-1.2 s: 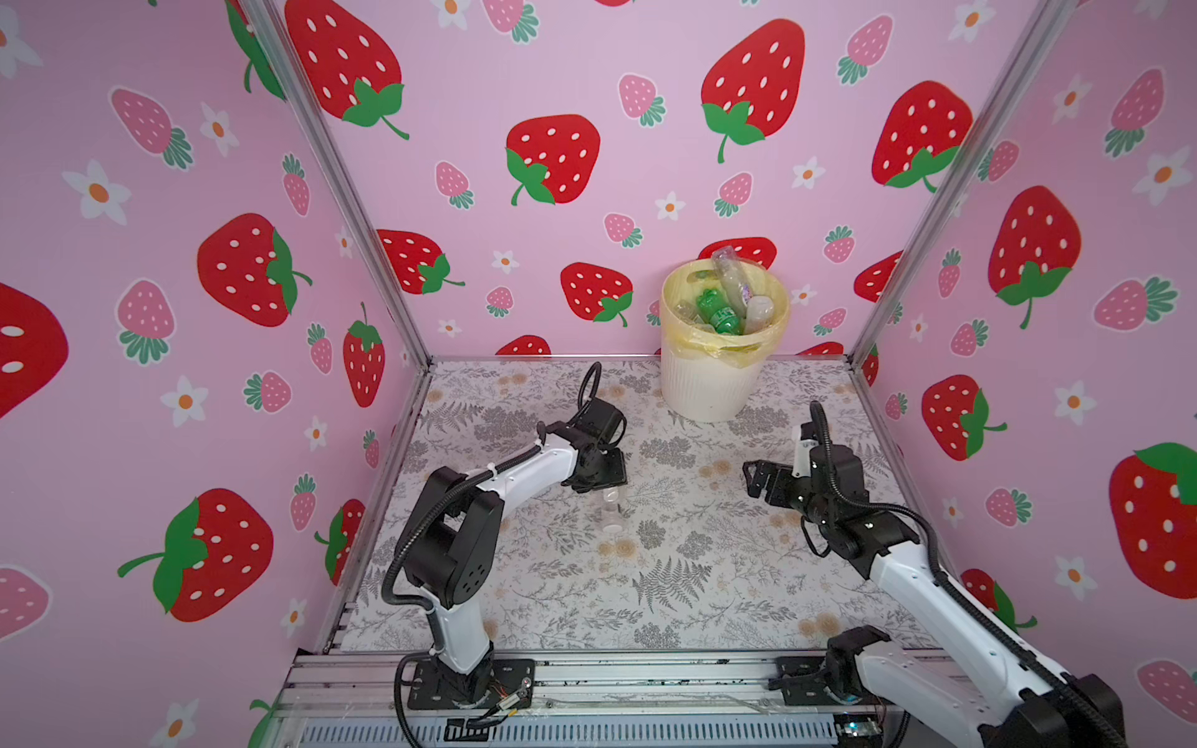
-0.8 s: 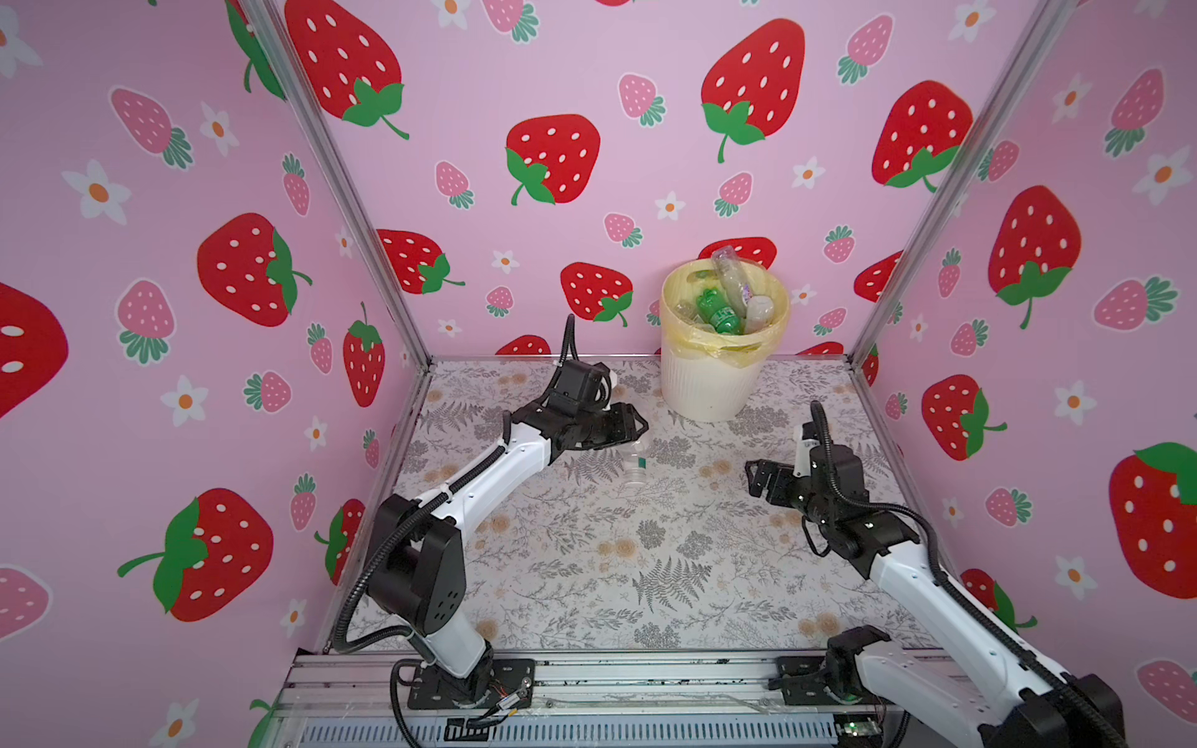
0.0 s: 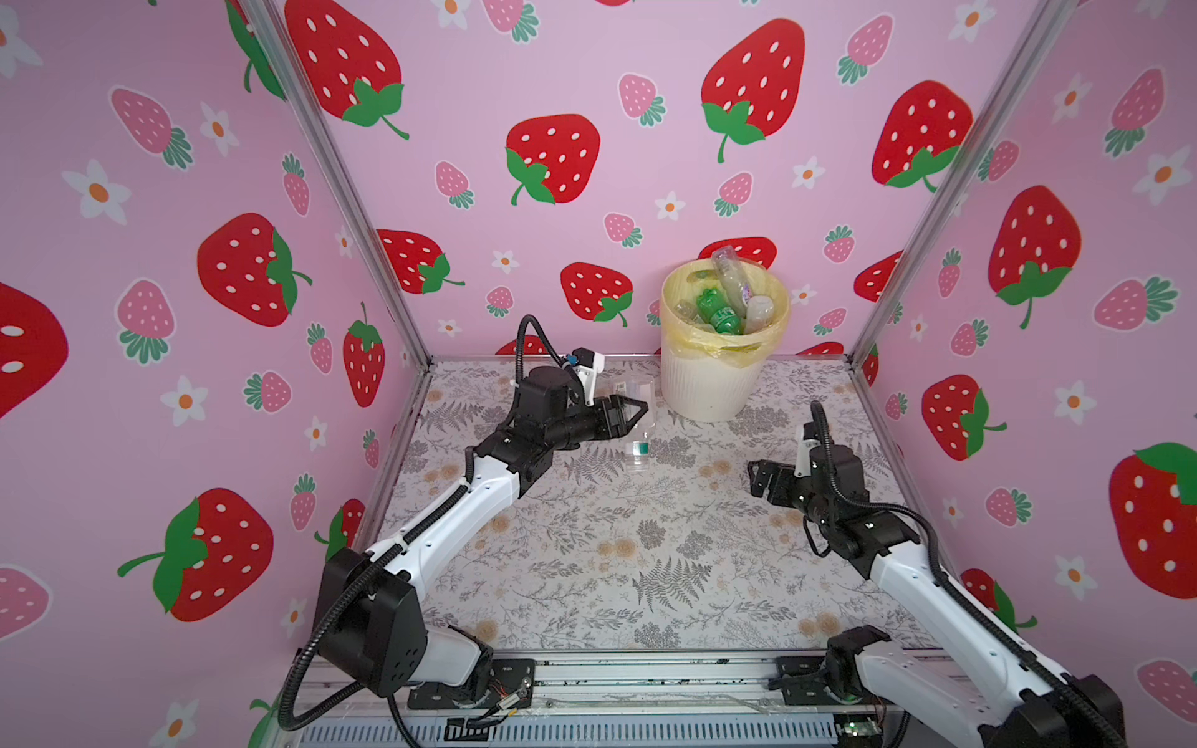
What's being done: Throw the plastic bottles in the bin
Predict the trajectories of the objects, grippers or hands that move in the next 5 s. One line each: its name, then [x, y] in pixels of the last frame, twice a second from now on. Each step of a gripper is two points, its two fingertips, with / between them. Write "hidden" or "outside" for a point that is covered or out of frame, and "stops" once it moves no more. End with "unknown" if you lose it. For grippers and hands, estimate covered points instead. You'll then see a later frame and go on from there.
clear plastic bottle with green label: [638, 423] [653, 388] [698, 284] [715, 313] stops
robot's left gripper: [626, 408]/[645, 407] [619, 411]/[638, 410] [684, 273]/[714, 268] [670, 287]/[707, 274] [638, 288]/[680, 279] [573, 368]/[616, 358] [518, 429]/[563, 420] [480, 460]/[527, 449] [462, 473]/[508, 464] [463, 466]/[508, 460] [470, 463]/[512, 458]
robot's right gripper: [750, 462]/[791, 472] [749, 464]/[790, 473] [749, 464]/[791, 473] [748, 465]/[789, 474] [747, 465]/[788, 474] [747, 465]/[788, 474] [764, 452]/[808, 464] [781, 453]/[827, 467] [788, 449]/[836, 465] [794, 456]/[843, 473] [810, 454]/[858, 473]

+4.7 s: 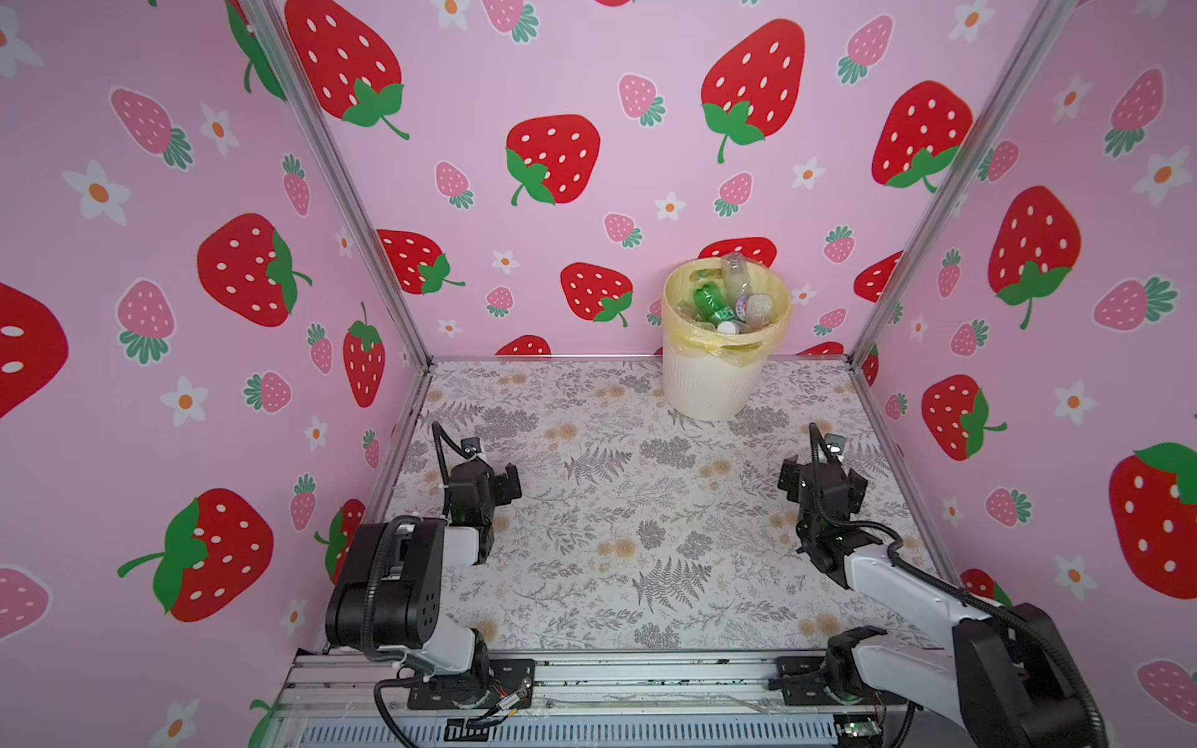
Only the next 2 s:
robot's right gripper: [799, 455]/[848, 471] [816, 456]/[864, 475] [824, 451]/[872, 470] [790, 450]/[836, 454] [788, 451]/[834, 453]

